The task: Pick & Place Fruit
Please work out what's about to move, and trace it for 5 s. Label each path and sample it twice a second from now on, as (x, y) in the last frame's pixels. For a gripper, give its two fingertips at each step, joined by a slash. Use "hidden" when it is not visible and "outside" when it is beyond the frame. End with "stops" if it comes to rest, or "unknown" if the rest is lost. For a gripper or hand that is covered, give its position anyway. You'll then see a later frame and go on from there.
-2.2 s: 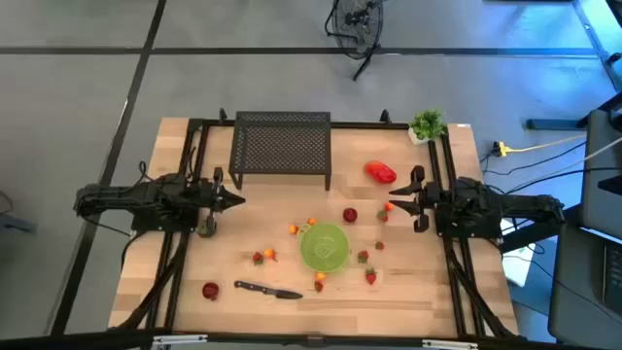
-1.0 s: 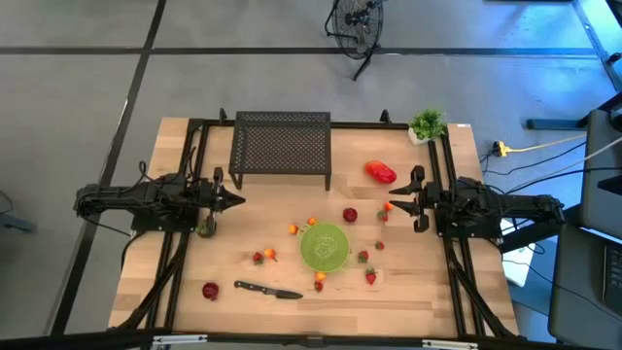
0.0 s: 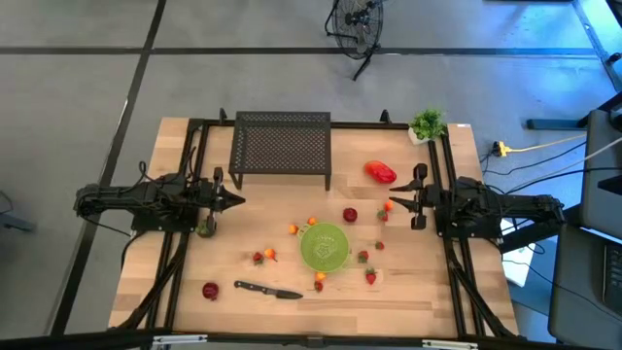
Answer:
robot's right gripper: (389, 197)/(390, 190) (399, 190)/(399, 182) (420, 182)/(419, 173) (409, 181)/(406, 166) (379, 202)/(377, 191) (363, 215)/(362, 205) (348, 230)/(348, 221) (337, 232)/(338, 220) (331, 231)/(333, 215) (332, 234)/(333, 221) (335, 235)/(336, 225)

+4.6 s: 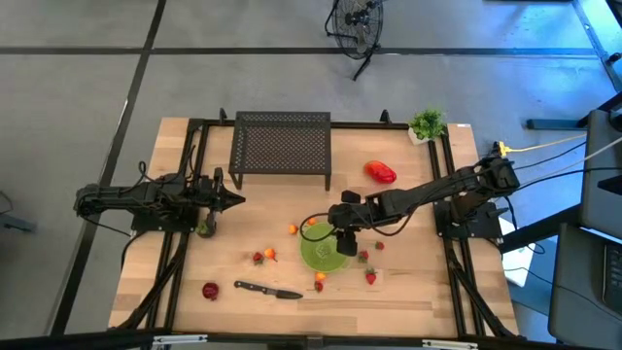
green colander: (325, 247) (325, 247) (329, 251) (331, 253) (319, 240) (306, 207) (308, 162) (316, 121) (319, 115) (310, 130) (311, 133)
robot's right gripper: (332, 234)/(333, 222) (336, 234)/(338, 225) (338, 232)/(338, 231) (335, 232)/(335, 232) (320, 220)/(321, 220) (311, 184)/(311, 183) (317, 139)/(317, 139) (332, 108)/(333, 108) (336, 105)/(336, 105) (326, 121)/(327, 120) (324, 123)/(324, 122)

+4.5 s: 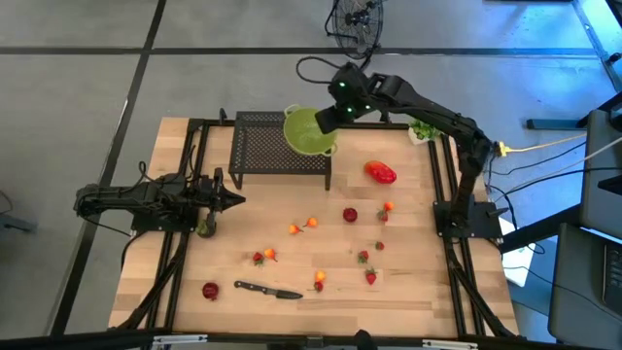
robot's right gripper: (326, 121)/(327, 120) (324, 123)/(324, 122) (326, 122)/(326, 122) (329, 125)/(330, 125) (327, 124)/(329, 123) (325, 124)/(330, 120) (324, 122)/(333, 115) (327, 113)/(337, 105) (340, 129)/(346, 120) (340, 143)/(343, 136) (337, 158)/(339, 153)

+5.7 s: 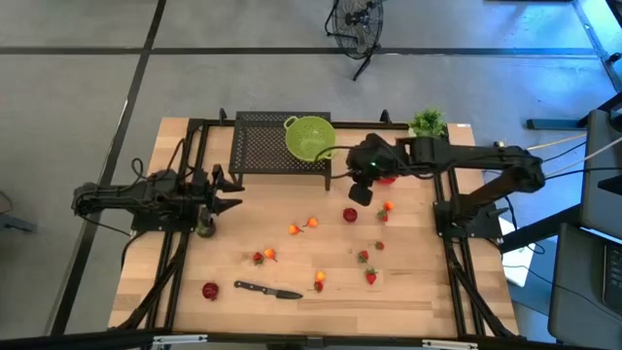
robot's left gripper: (245, 190)/(243, 201) (255, 199)/(253, 211) (262, 223)/(258, 234) (266, 244)/(259, 256) (264, 254)/(256, 265) (260, 250)/(253, 264) (263, 252)/(254, 265) (263, 255)/(255, 267) stops
robot's right gripper: (347, 174)/(349, 169) (354, 180)/(356, 178) (354, 186)/(355, 184) (357, 184)/(357, 182) (354, 182)/(354, 182) stops

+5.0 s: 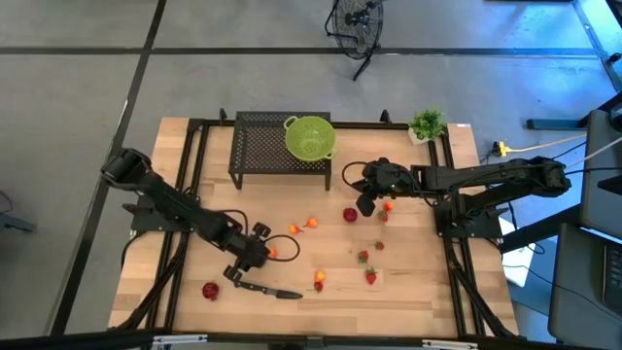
red strawberry: hidden (268, 245) (283, 226) (295, 196) (298, 167) (295, 143) (294, 125) (299, 125) (303, 126) (304, 132) (305, 134)
robot's left gripper: (265, 257)/(260, 265) (274, 239)/(270, 249) (289, 220)/(286, 231) (300, 189)/(300, 200) (302, 159)/(304, 170) (302, 138)/(305, 149) (295, 115)/(299, 125) (300, 110)/(304, 119) (304, 125)/(308, 133) (304, 131)/(308, 139) (305, 132)/(309, 141)

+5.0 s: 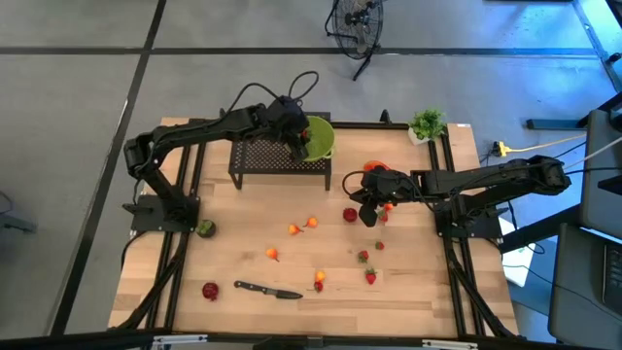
red strawberry: (305, 134) (304, 134) (308, 144) (307, 149) stops
robot's left gripper: (305, 132)/(309, 141) (305, 133)/(309, 141) (305, 132)/(309, 142) (296, 121)/(301, 132) (282, 149)/(284, 162) (283, 181)/(284, 194) (281, 201)/(282, 214) (280, 209)/(281, 222) stops
robot's right gripper: (350, 198)/(351, 196) (350, 198)/(350, 197) (350, 198)/(350, 197) (350, 198)/(351, 196) (350, 204)/(350, 203) (350, 213)/(350, 201) (349, 216)/(350, 198) (360, 215)/(361, 199) (358, 223)/(361, 205) (350, 225)/(357, 204) (345, 219)/(356, 201)

